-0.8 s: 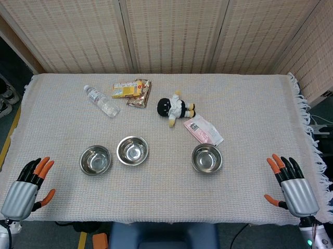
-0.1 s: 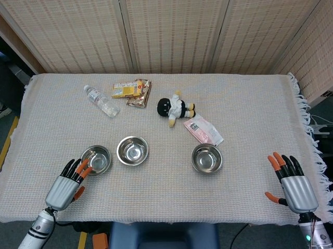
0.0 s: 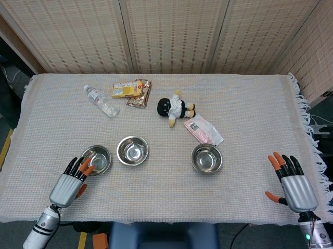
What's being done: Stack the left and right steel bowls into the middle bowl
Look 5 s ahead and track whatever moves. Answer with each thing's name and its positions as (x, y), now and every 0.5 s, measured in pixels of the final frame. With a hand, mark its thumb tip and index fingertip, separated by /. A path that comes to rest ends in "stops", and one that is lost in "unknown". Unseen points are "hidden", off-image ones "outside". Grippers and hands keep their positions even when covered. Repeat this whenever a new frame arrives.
steel bowl: (96, 160) (96, 160) (100, 158) (113, 152) (127, 149) (132, 150) stops
steel bowl: (207, 159) (207, 159) (207, 159) (207, 159) (207, 159) (207, 159) (207, 159) (207, 159) (199, 158) (168, 150) (140, 146)
left robot hand: (86, 185)/(94, 167) (94, 178)/(99, 165) (96, 174)/(98, 164) (106, 168)/(108, 158) (120, 163)/(127, 149) (121, 168)/(130, 149) (91, 180)/(97, 157) (75, 181)/(80, 157) (70, 179)/(74, 154) (67, 178)/(70, 152) (63, 176)/(64, 151)
right robot hand: (266, 192)/(269, 156) (266, 191)/(270, 155) (266, 191)/(270, 155) (266, 191)/(270, 155) (267, 191)/(271, 154) (262, 193)/(264, 157) (239, 184)/(231, 153) (216, 173)/(211, 158) (203, 171)/(199, 161) (173, 164)/(168, 154) (144, 157)/(136, 144)

